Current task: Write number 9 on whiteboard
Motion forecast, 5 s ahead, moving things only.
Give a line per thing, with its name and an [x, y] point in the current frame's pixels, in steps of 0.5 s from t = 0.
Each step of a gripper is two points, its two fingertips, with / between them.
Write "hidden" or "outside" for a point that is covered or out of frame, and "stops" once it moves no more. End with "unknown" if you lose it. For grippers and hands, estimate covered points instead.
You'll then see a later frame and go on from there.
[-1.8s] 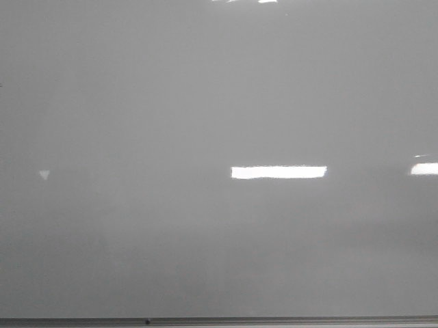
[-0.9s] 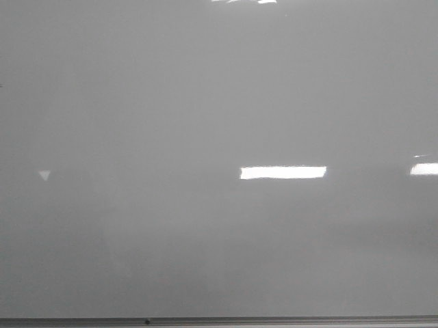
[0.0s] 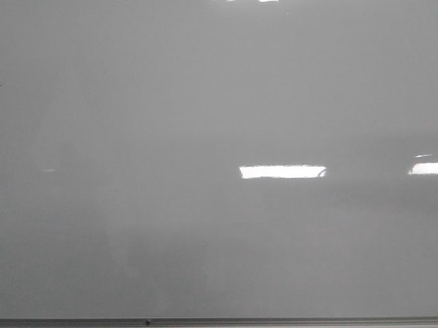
black-tipped whiteboard marker with taped red piece: hidden hidden hidden hidden hidden hidden hidden [115, 53] [117, 54] [120, 54] [138, 53]
robot's left gripper: outside outside outside outside outside outside outside [116, 141]/[116, 147] [150, 155]/[146, 166] [151, 155]/[147, 165] [162, 127]/[155, 166]
robot's right gripper: outside outside outside outside outside outside outside outside outside [104, 14]/[140, 21] [123, 23]/[138, 26]

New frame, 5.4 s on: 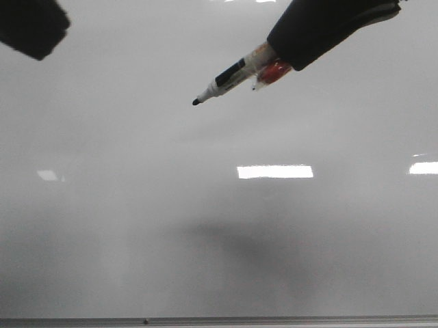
black-tipped whiteboard marker with taped red piece: [257, 61] [250, 41] [222, 68] [216, 77] [234, 77] [236, 134] [160, 97] [99, 67] [82, 68] hidden hidden
robot's left gripper: [89, 91]/[88, 103] outside outside outside outside outside outside [107, 133]/[103, 167] [107, 149]/[105, 161] [19, 129]/[25, 133] outside
robot's right gripper: [273, 41]/[282, 43] [259, 25]/[271, 27] [217, 30]/[229, 32] [229, 76]/[241, 78] [242, 38]/[253, 41] [248, 163]/[260, 163] [186, 68]/[194, 64] [78, 62]/[89, 53] [74, 61]/[90, 48] outside outside

